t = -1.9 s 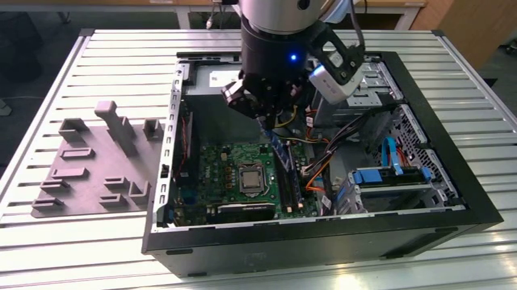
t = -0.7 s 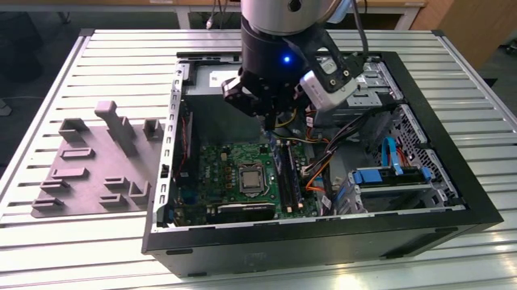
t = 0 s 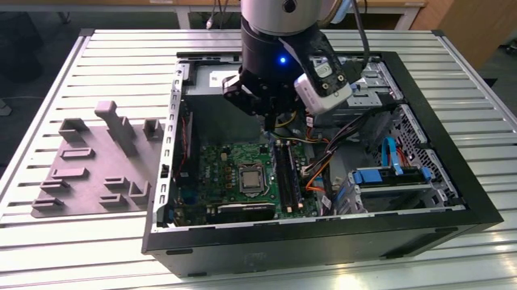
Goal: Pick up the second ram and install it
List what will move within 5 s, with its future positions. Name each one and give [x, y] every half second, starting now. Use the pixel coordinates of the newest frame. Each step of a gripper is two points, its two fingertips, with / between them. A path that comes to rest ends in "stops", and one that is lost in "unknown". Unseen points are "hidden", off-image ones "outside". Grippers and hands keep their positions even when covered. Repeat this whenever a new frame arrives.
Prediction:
blue RAM stick: [270, 133] [270, 133] [270, 133] [271, 133] [273, 134] [274, 134] [275, 135] [276, 136] stops

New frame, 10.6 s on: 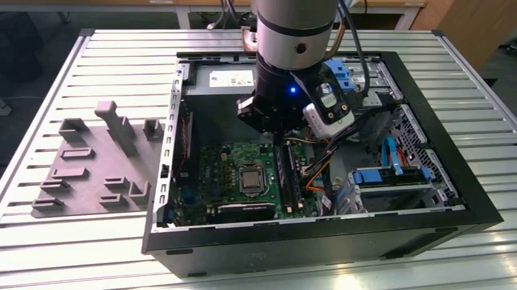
blue RAM stick: [279, 148] [279, 149] [278, 150] [278, 151] [278, 152] [278, 153] [278, 154] [278, 156] stops
gripper: [278, 144]/[277, 144] [278, 145]/[277, 145] [278, 146]/[277, 146] [278, 147]/[277, 147] [277, 148]/[277, 148] [277, 149]/[277, 149] [277, 150]/[276, 150] [277, 151]/[276, 151] stops

